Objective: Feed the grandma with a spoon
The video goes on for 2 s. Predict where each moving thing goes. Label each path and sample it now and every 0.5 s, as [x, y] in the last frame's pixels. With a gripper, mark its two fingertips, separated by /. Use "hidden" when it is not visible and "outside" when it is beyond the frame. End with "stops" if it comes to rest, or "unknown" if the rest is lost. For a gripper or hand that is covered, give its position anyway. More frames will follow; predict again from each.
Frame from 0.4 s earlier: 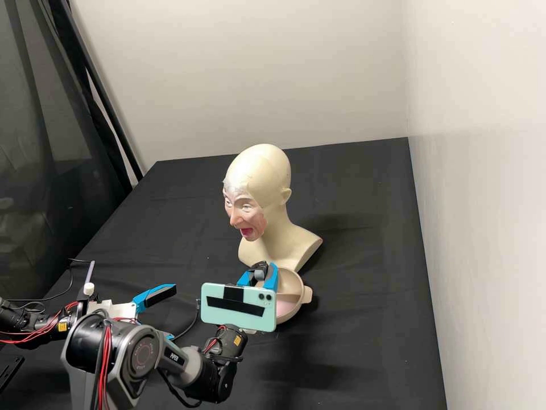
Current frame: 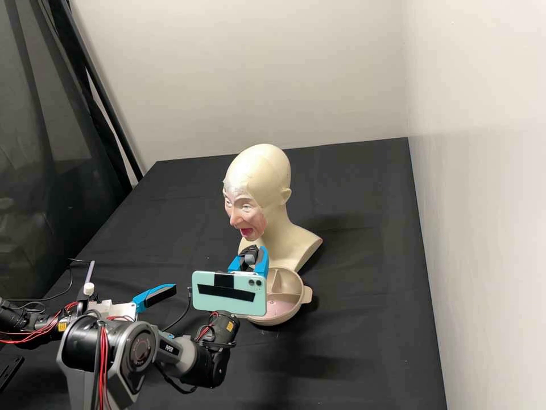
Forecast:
gray spoon with black grip: [249, 258] [239, 248] [231, 241] [227, 236] [224, 237]
right gripper: [246, 249]/[260, 249] [236, 239]/[250, 239] [228, 232]/[243, 232] [224, 226]/[239, 226] [222, 228]/[236, 228]

